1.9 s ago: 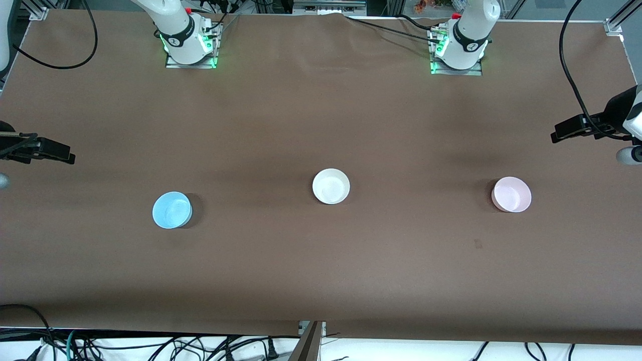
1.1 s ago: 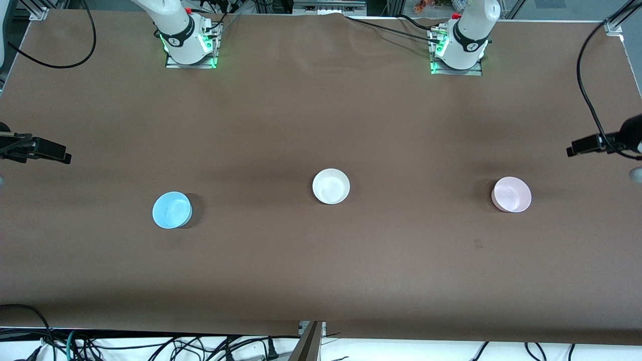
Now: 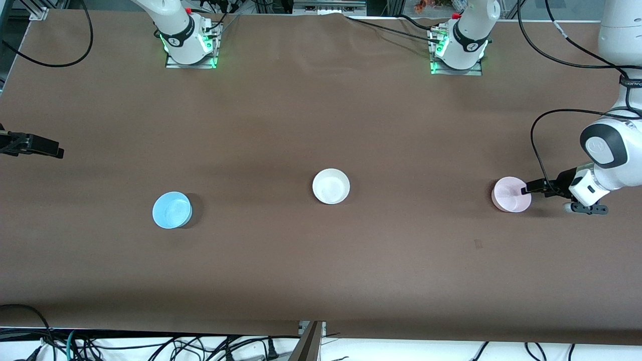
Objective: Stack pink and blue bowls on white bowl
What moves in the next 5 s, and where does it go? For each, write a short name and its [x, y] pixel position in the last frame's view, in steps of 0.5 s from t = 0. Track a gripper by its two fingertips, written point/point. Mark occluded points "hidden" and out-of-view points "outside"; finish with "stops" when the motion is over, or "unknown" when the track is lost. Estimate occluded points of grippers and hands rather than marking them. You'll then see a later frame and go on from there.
pink bowl: [512, 195] [510, 194] [508, 193] [452, 203] [379, 202] [339, 197] [331, 187] stops
robot's left gripper: [524, 192]/[546, 195] [521, 192]/[533, 194] [524, 195]/[525, 195] [480, 209]/[480, 209] [387, 197]/[388, 197] [353, 193]/[354, 193] [345, 183]/[346, 183] stops
robot's right gripper: [20, 152]/[61, 154] [41, 141]/[80, 141] [62, 119]/[99, 117] [62, 117]/[101, 112] [50, 146]/[97, 141] [60, 185]/[101, 181] [105, 217]/[134, 218] [121, 223]/[148, 223] [162, 231]/[189, 235] [161, 231]/[188, 234] [144, 222]/[171, 225]

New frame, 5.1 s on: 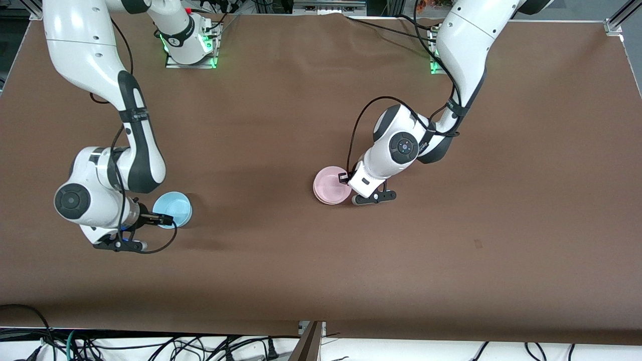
blue bowl: [173, 210] [173, 210] [173, 210] [172, 210] [172, 210] [171, 209] [168, 208] [170, 207] [186, 203] [205, 199] [247, 192]
robot's left gripper: [348, 183]/[349, 183] [344, 182]/[361, 180] [422, 192]/[452, 187] [539, 176]/[573, 171] [571, 156]/[609, 151] [560, 157]/[598, 154] [558, 157]/[597, 154] stops
robot's right gripper: [140, 219]/[167, 222] [137, 209]/[163, 212] [141, 202]/[165, 205] [129, 206]/[153, 208] [132, 207]/[155, 209] [143, 207]/[157, 208] [149, 207]/[155, 207] [152, 208]/[153, 208] [147, 202]/[148, 202] [187, 196]/[188, 197] [232, 187]/[233, 188]

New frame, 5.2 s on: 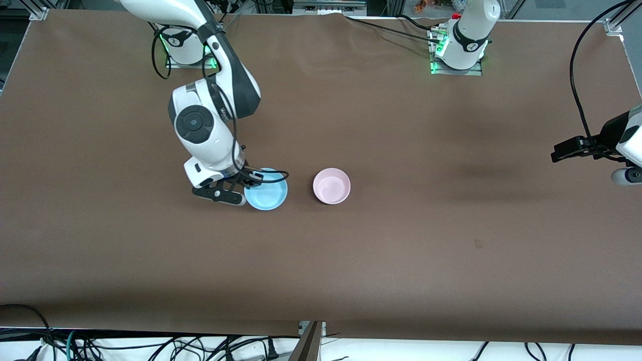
blue bowl: [266, 190] [292, 191] [317, 192] [329, 187] stops
robot's right gripper: [246, 186]/[247, 186] [281, 188]/[281, 188] [299, 189]/[300, 189] [311, 181]/[312, 181] [318, 181]/[318, 181] [316, 182]/[317, 182] [316, 186]/[318, 187] [307, 188]/[322, 192] [285, 190]/[301, 195] [193, 176]/[213, 180] [103, 159]/[125, 164]

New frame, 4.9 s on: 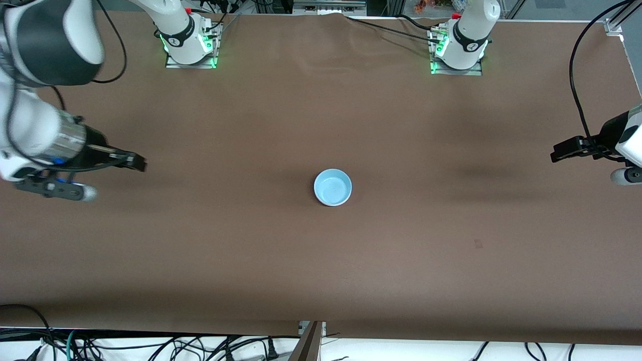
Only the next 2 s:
robot's right gripper: [121, 163]/[143, 167] [82, 141]/[103, 147] [81, 146]/[101, 153] [62, 144]/[84, 149] [64, 144]/[86, 149]

